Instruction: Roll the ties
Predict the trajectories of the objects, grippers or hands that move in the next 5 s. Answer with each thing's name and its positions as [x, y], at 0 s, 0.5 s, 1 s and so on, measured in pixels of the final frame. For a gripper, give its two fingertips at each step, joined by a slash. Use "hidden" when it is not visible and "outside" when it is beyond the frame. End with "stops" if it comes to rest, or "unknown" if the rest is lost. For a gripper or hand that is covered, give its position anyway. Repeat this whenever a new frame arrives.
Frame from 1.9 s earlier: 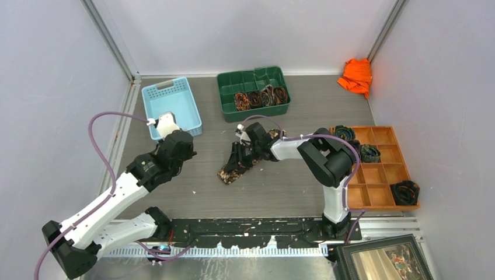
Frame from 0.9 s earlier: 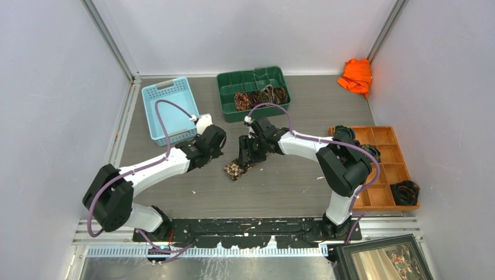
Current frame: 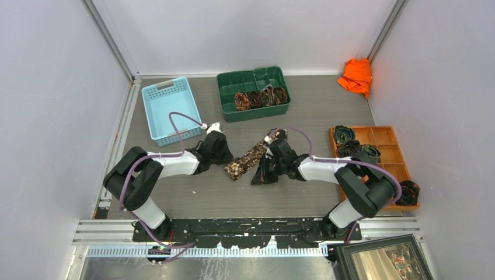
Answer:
brown patterned tie: [254, 155] [254, 155] [254, 155] [254, 155] [254, 155] [254, 155] [255, 155] [255, 155] [247, 163] [242, 169] [246, 171]
robot's left gripper: [232, 156]/[232, 156] [234, 160]/[234, 160] [235, 159]/[235, 159] [222, 148]/[222, 147] [185, 126]/[185, 126] [156, 150]/[156, 150] [154, 153]/[154, 153] [156, 153]/[157, 153] [158, 148]/[158, 148] [172, 142]/[172, 141] [190, 140]/[190, 140]
robot's right gripper: [252, 182]/[252, 182] [238, 182]/[238, 182] [232, 177]/[232, 177] [235, 167]/[243, 169] [235, 172]/[253, 162] [224, 180]/[237, 162] [227, 179]/[237, 163] [233, 168]/[238, 161] [218, 172]/[223, 169] [220, 174]/[224, 174] [227, 173]/[234, 174]

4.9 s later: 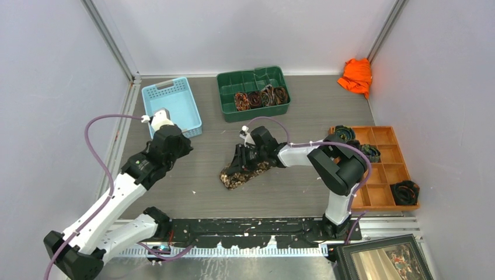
brown patterned tie: [246, 171] [247, 171] [249, 170] [249, 169] [249, 169] [249, 169] [251, 167] [254, 170] [234, 183] [235, 185] [237, 185]
robot's left gripper: [188, 140]/[188, 140] [198, 142]/[199, 142] [201, 145]/[201, 145] [183, 148]/[183, 148] [152, 153]/[152, 153] [151, 155]/[151, 155] [152, 155]/[153, 154] [154, 153]/[154, 153] [159, 144]/[159, 144] [178, 137]/[179, 137] [194, 137]/[194, 137]
robot's right gripper: [227, 173]/[232, 174] [235, 172]/[245, 171] [247, 169]/[258, 166] [235, 166]/[255, 155] [221, 180]/[233, 165] [225, 183]/[236, 168] [235, 176]/[245, 166] [237, 171]/[243, 166] [215, 184]/[220, 182] [225, 185]/[229, 185] [232, 187]/[239, 186]

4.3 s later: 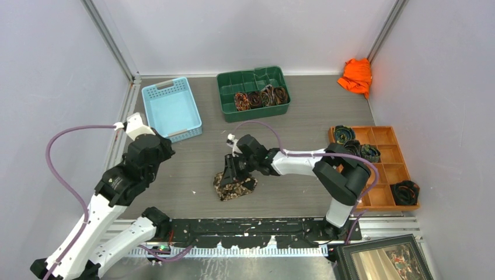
robot's left gripper: [169, 140]/[169, 140] [189, 136]/[189, 136] [199, 140]/[199, 140] [202, 143]/[202, 143] [208, 147]/[208, 147] [232, 164]/[232, 164] [239, 176]/[239, 176] [224, 168]/[224, 168] [219, 179]/[220, 179] [227, 181]/[228, 181] [205, 168]/[205, 168]
robot's right gripper: [221, 184]/[225, 184] [230, 188]/[235, 188] [236, 182]/[247, 180] [249, 178]/[260, 175] [257, 170]/[264, 168] [262, 200]/[263, 200] [247, 198]/[247, 198] [244, 197]/[244, 197] [251, 199]/[251, 199] [240, 193]/[240, 193] [247, 187]/[261, 184]

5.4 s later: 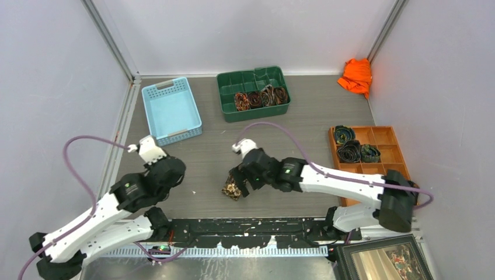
brown patterned tie: [235, 184] [235, 183] [234, 183] hidden [225, 174] [220, 175] [218, 175] stops
robot's left gripper: [177, 161]/[178, 161] [177, 165]/[178, 165] [172, 165]/[172, 165] [169, 166]/[169, 166] [167, 163]/[167, 163] [171, 157]/[172, 157] [184, 156]/[184, 156] [196, 154]/[196, 154] [206, 154]/[207, 154] [210, 162]/[210, 162] [211, 162]/[211, 162]
robot's right gripper: [239, 187]/[257, 172] [234, 197]/[245, 176] [230, 201]/[240, 180] [230, 187]/[239, 172] [219, 179]/[228, 170] [216, 183]/[225, 179] [212, 173]/[225, 171] [226, 166]/[239, 163] [239, 181]/[242, 181] [229, 173]/[230, 173] [225, 168]/[225, 168]

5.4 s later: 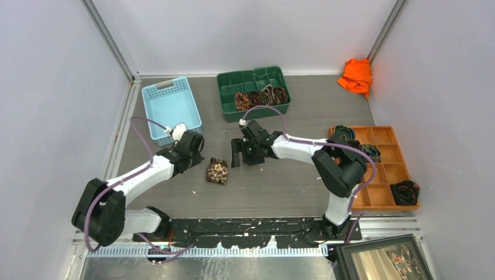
brown patterned tie: [217, 171] [217, 172] [217, 172] [215, 172] [214, 172] [212, 172] [212, 172] [210, 172] [208, 172] [218, 166] [240, 158]
robot's left gripper: [196, 158]/[196, 158] [211, 153]/[212, 153] [218, 166]/[218, 166] [212, 173]/[212, 173] [203, 174]/[203, 174] [203, 173]/[203, 173] [203, 174]/[203, 174] [202, 175]/[202, 175] [200, 175]/[200, 175] [204, 139]/[204, 139] [236, 106]/[236, 106]
robot's right gripper: [233, 166]/[248, 164] [246, 165]/[258, 166] [245, 167]/[254, 168] [235, 161]/[246, 164] [227, 168]/[238, 171] [216, 176]/[227, 179] [212, 173]/[222, 177] [206, 176]/[215, 178] [207, 177]/[212, 177] [211, 172]/[216, 172] [243, 163]/[248, 163]

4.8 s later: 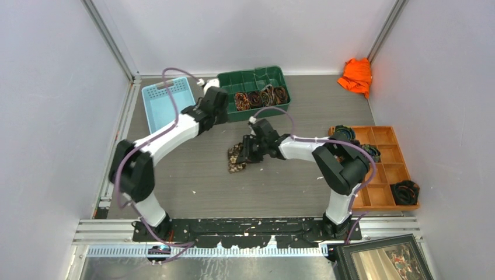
brown patterned tie: [237, 158] [246, 158] [254, 151] [252, 130] [243, 119] [230, 120] [233, 130] [234, 133] stops
green compartment bin: [253, 94] [253, 94] [249, 99] [244, 108] [243, 110] [246, 111] [247, 115] stops
robot's left gripper: [224, 116]/[224, 116] [233, 103]/[233, 103] [229, 114]/[230, 114] [233, 131]/[233, 131] [197, 106]/[197, 106] [185, 120]/[185, 120] [178, 120]/[178, 120] [178, 123]/[178, 123] [178, 124]/[178, 124] [163, 130]/[163, 130] [163, 133]/[163, 133]
robot's right gripper: [236, 162]/[241, 163] [249, 164]/[254, 164] [255, 159]/[259, 159] [257, 137]/[260, 137] [242, 124]/[244, 124] [229, 128]/[232, 128] [237, 142]/[240, 141] [236, 146]/[241, 143] [230, 137]/[243, 130] [258, 104]/[277, 101] [291, 119]/[311, 120]

